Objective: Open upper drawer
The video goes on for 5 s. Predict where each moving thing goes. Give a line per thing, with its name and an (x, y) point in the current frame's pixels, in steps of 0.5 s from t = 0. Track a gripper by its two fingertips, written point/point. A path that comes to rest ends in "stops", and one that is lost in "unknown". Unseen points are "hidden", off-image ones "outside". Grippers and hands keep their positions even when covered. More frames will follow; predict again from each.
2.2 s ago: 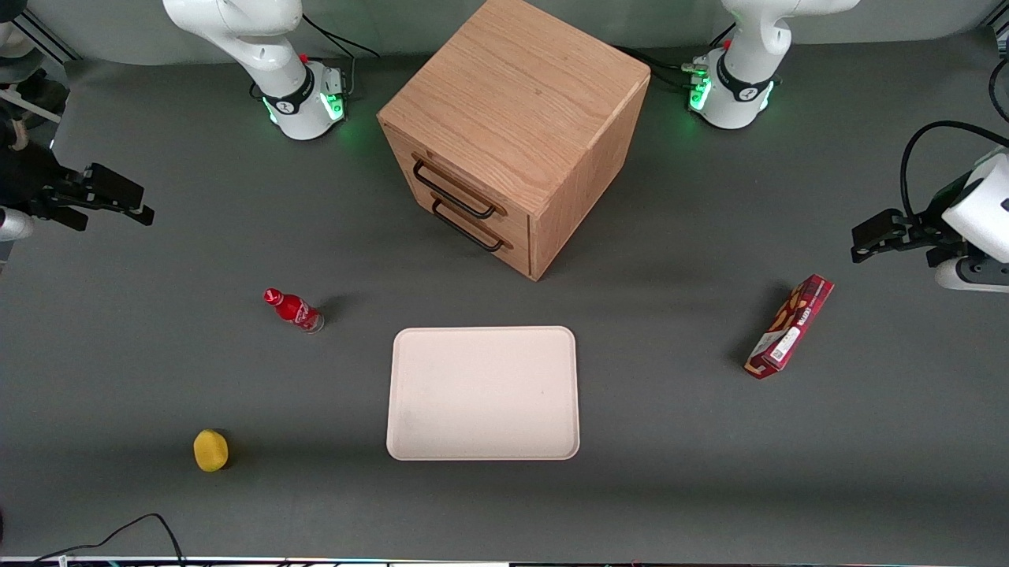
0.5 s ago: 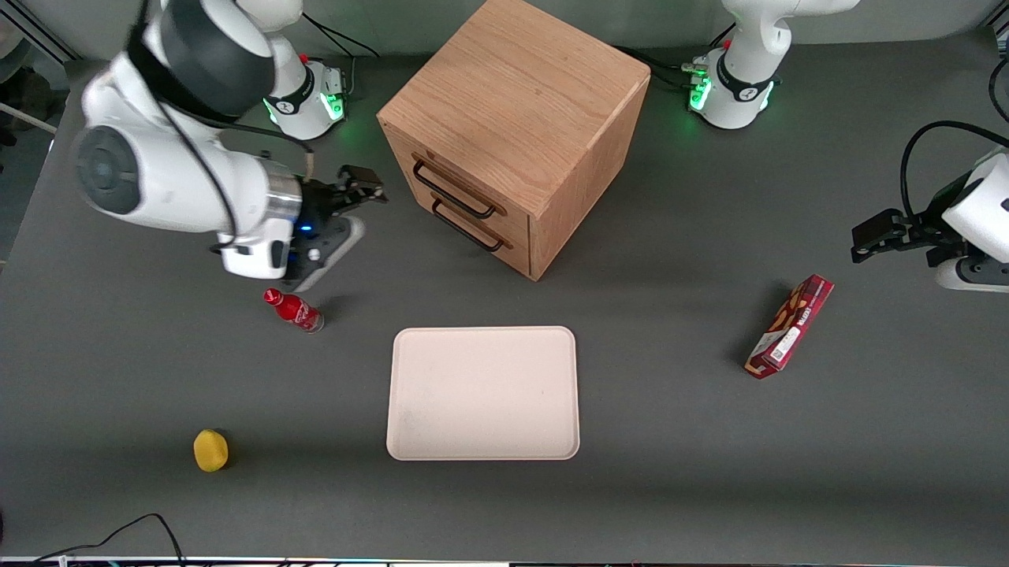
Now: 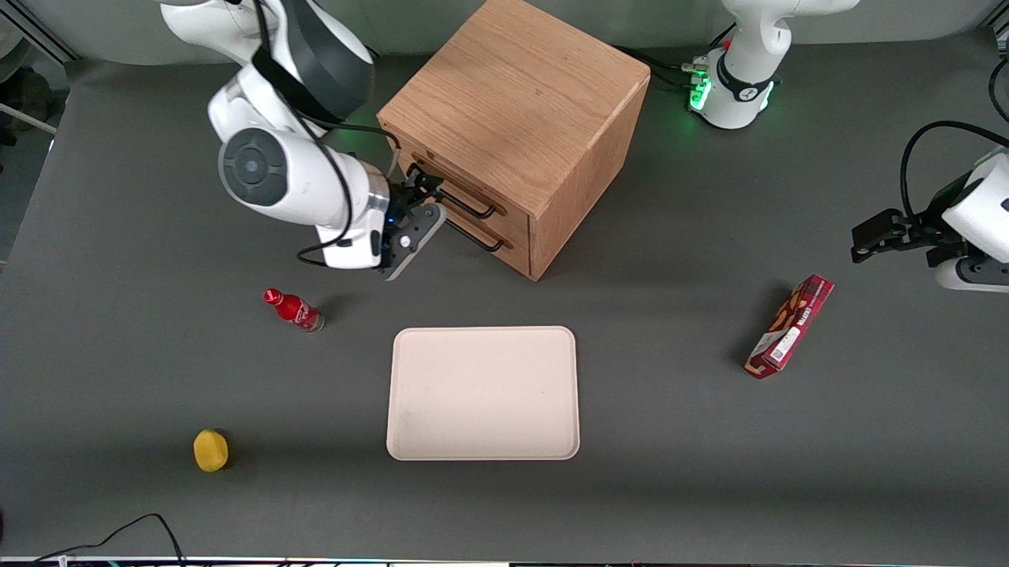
wooden upper drawer with black handle: (498, 134) (498, 134) (498, 134) (498, 134) (498, 134) (498, 134) (498, 134) (495, 138) (488, 147) (480, 158) (469, 173)
gripper: (404, 237)/(439, 197) (423, 236)/(454, 196) (429, 233)/(459, 193) (433, 230)/(463, 191) (433, 231)/(463, 192) (432, 235)/(461, 197) (432, 238)/(462, 201) (432, 241)/(461, 203) (420, 260)/(451, 223) (410, 272)/(442, 235) (396, 286)/(429, 250)

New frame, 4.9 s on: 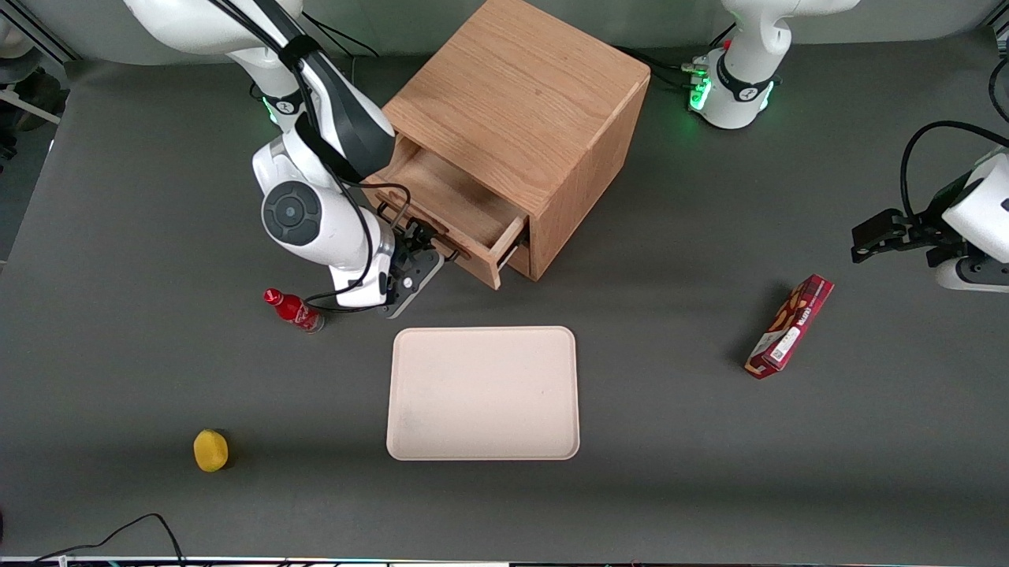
wooden upper drawer with black handle: (470, 172) (460, 184) (451, 196) (441, 210) (430, 224) (420, 238) stops
gripper: (398, 285)/(430, 248) (386, 296)/(420, 261) (374, 308)/(408, 274) (357, 326)/(394, 293) (345, 336)/(383, 303) (326, 348)/(365, 316) (317, 353)/(356, 321) (305, 350)/(346, 317) (286, 334)/(329, 298) (201, 277)/(253, 248) (110, 210)/(169, 189)

